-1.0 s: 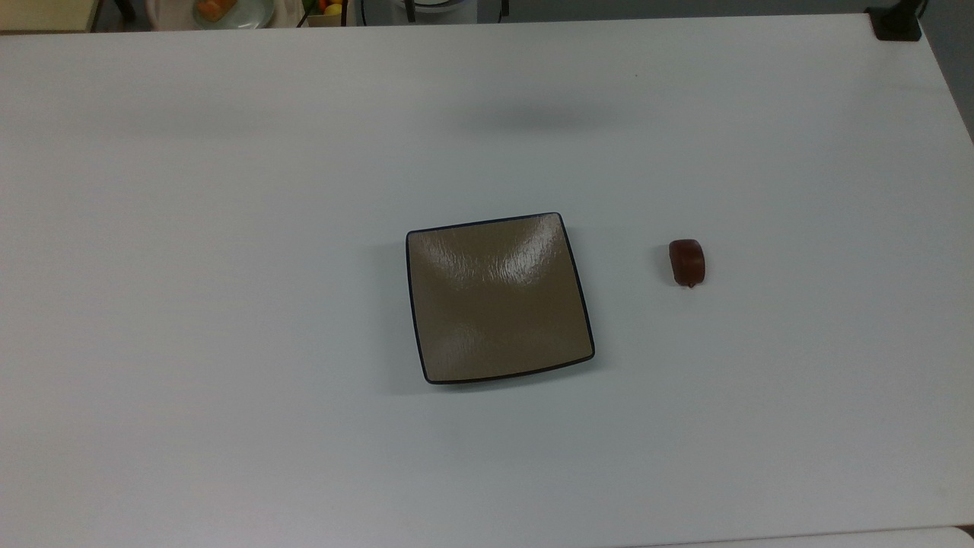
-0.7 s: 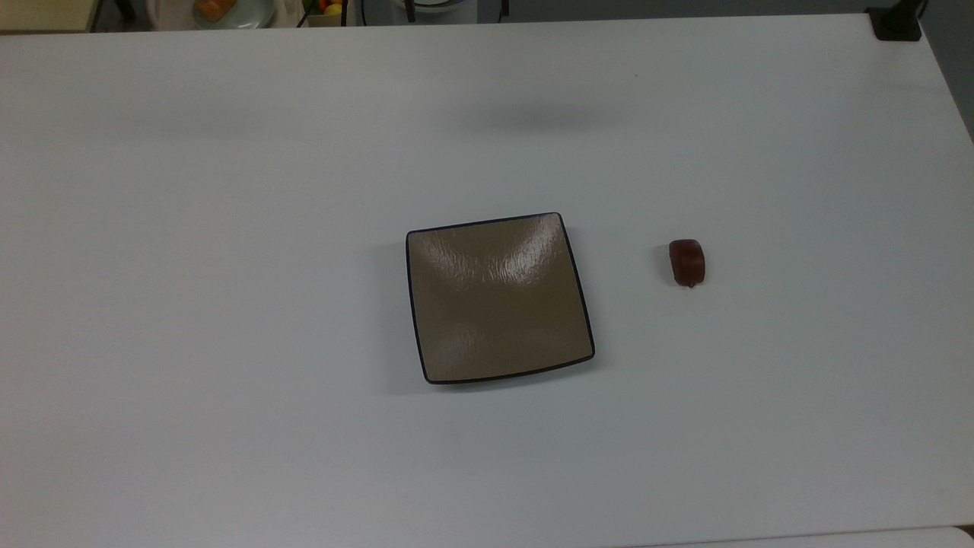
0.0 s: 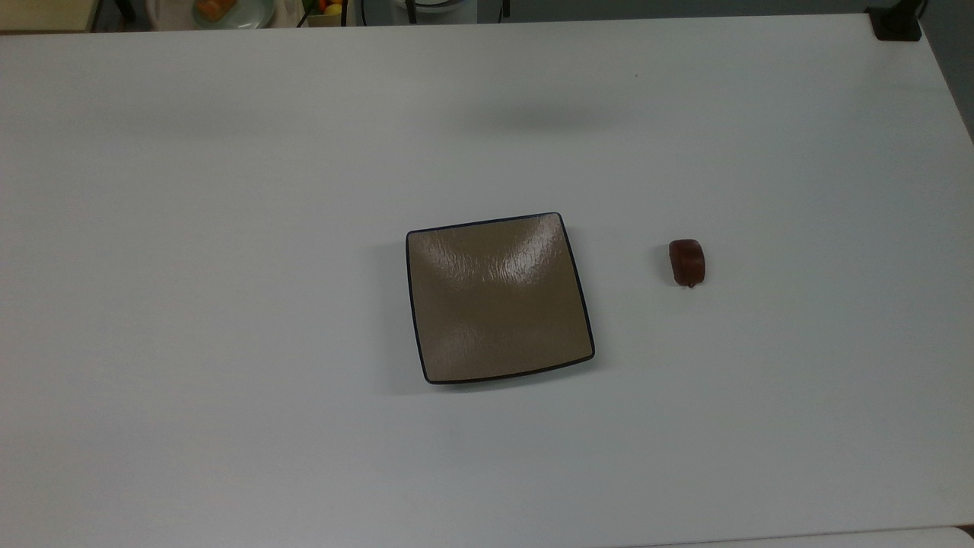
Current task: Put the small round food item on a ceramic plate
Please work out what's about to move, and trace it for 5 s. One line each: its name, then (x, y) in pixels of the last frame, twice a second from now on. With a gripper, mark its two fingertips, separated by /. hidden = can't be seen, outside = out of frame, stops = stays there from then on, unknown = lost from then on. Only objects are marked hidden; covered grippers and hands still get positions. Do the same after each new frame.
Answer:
gripper: (416, 18)/(500, 13) (450, 32)/(532, 23) (525, 36)/(608, 31) (610, 106)/(691, 102) (643, 174)/(716, 171) (656, 223)/(725, 222) (657, 248)/(723, 247) (655, 258)/(717, 256) (664, 264)/(698, 263) (678, 266)/(688, 266) (690, 255)/(699, 255)

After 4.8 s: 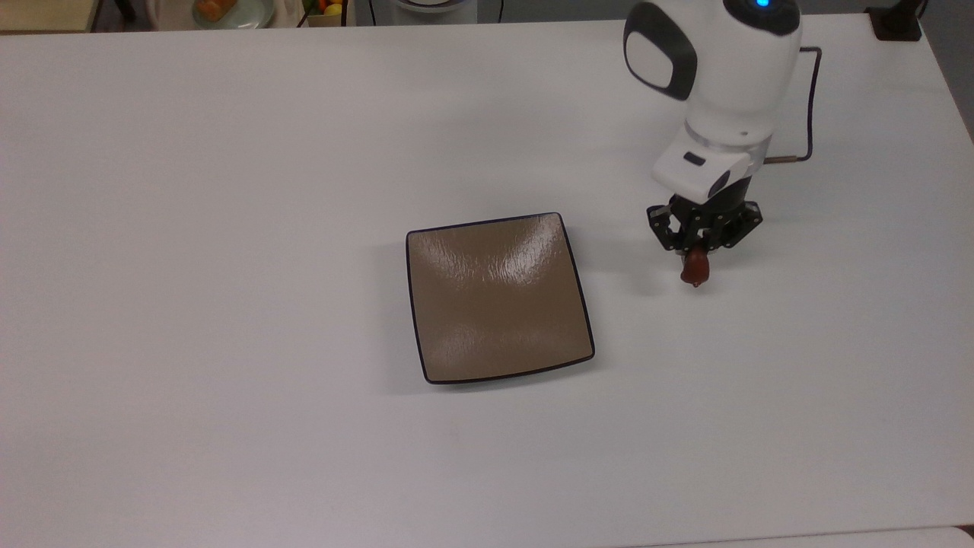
small reddish-brown sausage: (696, 262) (673, 212) (593, 176) (514, 175) (500, 246) (507, 295) (502, 307) (495, 311) stops
gripper: (689, 264)/(698, 263) (667, 214)/(677, 214) (593, 155)/(604, 153) (498, 174)/(508, 171) (489, 249)/(499, 246) (498, 304)/(506, 301) (495, 311)/(522, 301) (473, 312)/(537, 290) (452, 269)/(522, 247) (381, 70)/(465, 55) outside

